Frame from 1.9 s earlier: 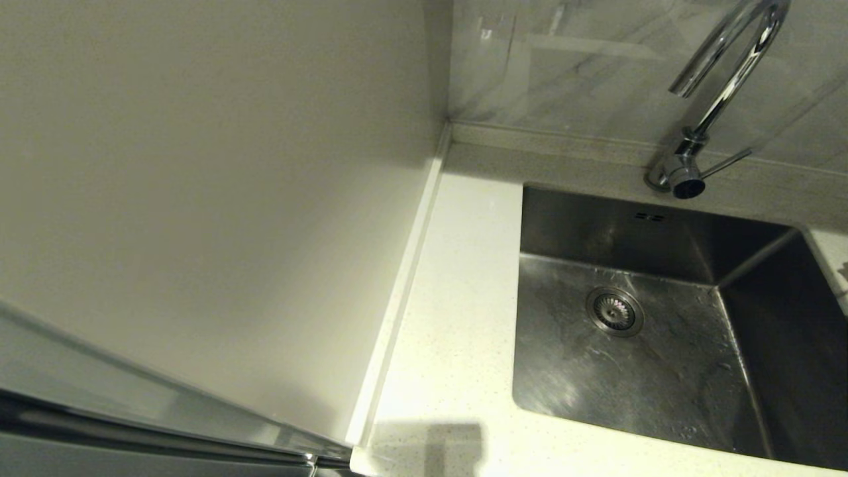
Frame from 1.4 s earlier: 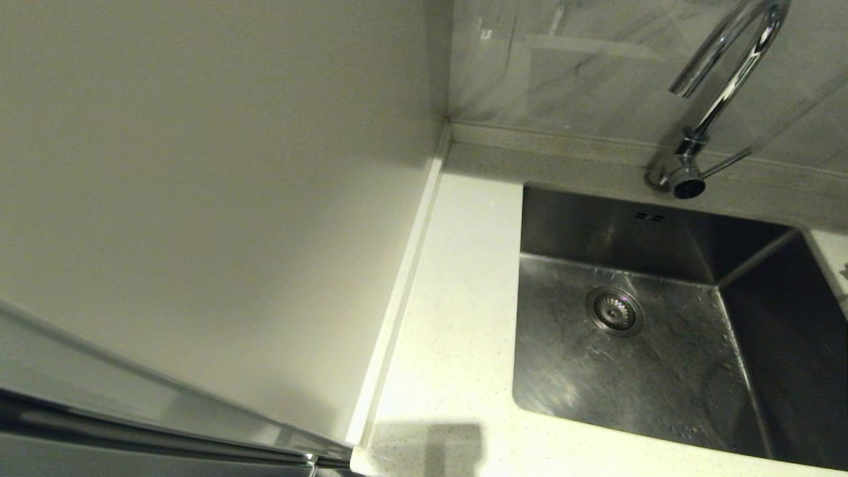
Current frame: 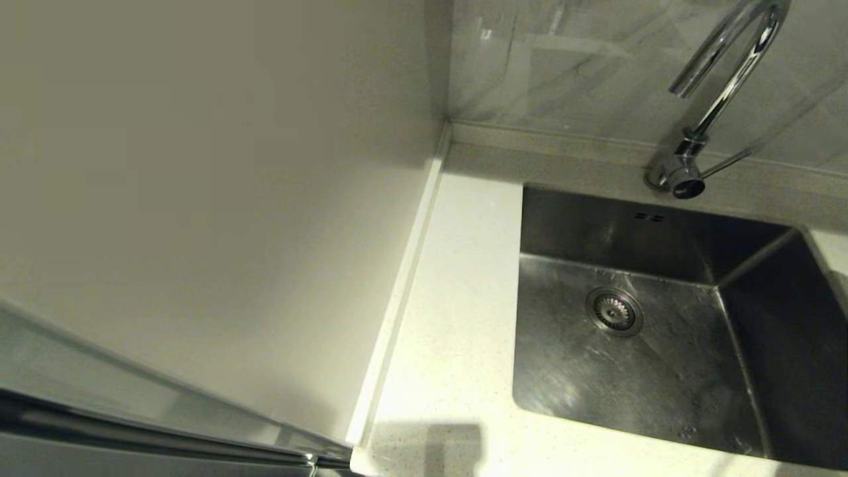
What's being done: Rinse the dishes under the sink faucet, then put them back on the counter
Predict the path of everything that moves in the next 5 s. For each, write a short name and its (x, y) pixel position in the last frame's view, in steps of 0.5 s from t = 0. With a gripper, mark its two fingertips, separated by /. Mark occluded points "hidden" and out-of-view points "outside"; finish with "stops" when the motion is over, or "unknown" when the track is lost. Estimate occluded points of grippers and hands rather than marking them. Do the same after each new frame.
yellow bowl: hidden hidden hidden hidden (789, 325) (729, 295) (696, 296) (674, 307) stops
robot's right gripper: outside outside outside (841, 356)/(844, 356) (737, 329)/(739, 328) (686, 298)/(688, 298) (653, 296)/(655, 296) (641, 306)/(649, 304) (645, 296)/(680, 288) (847, 257)/outside outside

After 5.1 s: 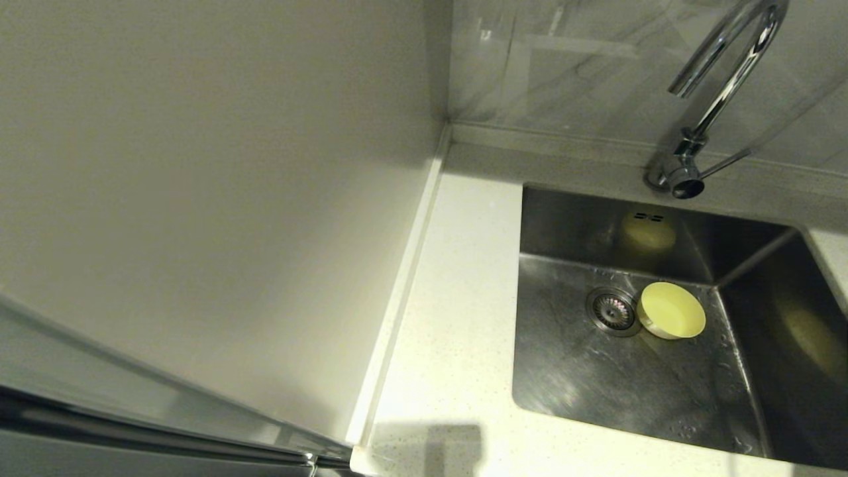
pale blue bowl: hidden hidden hidden hidden hidden hidden hidden (845, 313) (787, 315) (699, 318) (637, 327)
robot's right gripper: outside outside outside outside outside outside outside outside (749, 344)/(751, 343) (647, 345)/(649, 345) (592, 337)/(594, 336)

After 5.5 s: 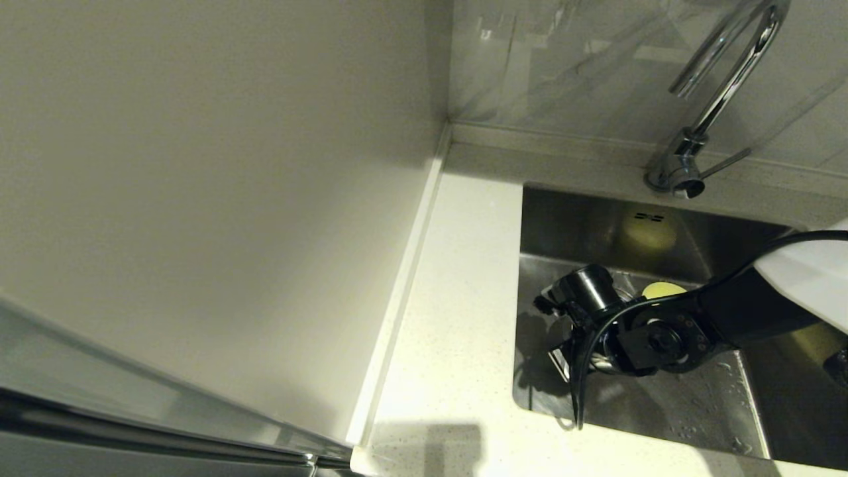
pale blue bowl: (600, 341) (585, 348) (588, 362) (578, 362) stops
robot's right gripper: (572, 349)/(573, 348) (558, 363)/(580, 351) (588, 321)/(634, 304) outside outside outside stops

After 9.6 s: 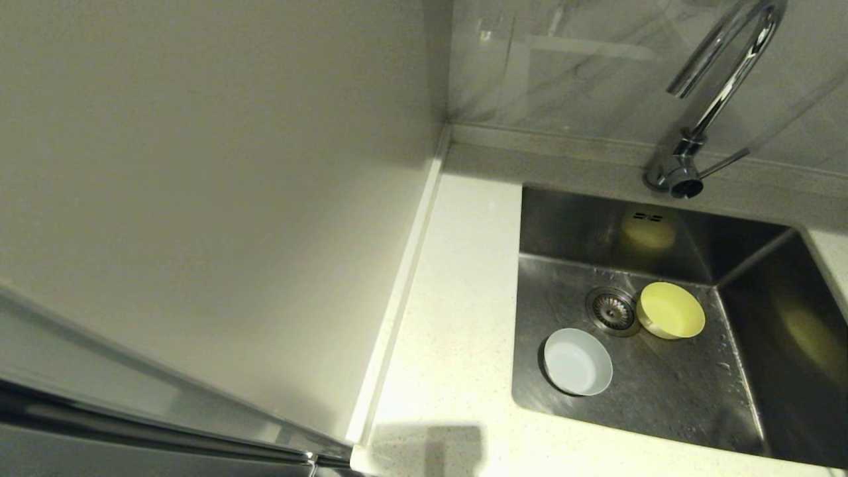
white bowl: hidden hidden hidden hidden (820, 359) (784, 374) (705, 351) (664, 328) (639, 315) (624, 312) (614, 312)
robot's right gripper: outside outside outside outside (777, 360)/(779, 360) (747, 381)/(749, 381) (680, 367)/(681, 366) (644, 345)/(645, 344) (618, 325)/(619, 324) (604, 335)/(604, 334) (598, 339)/(599, 338)

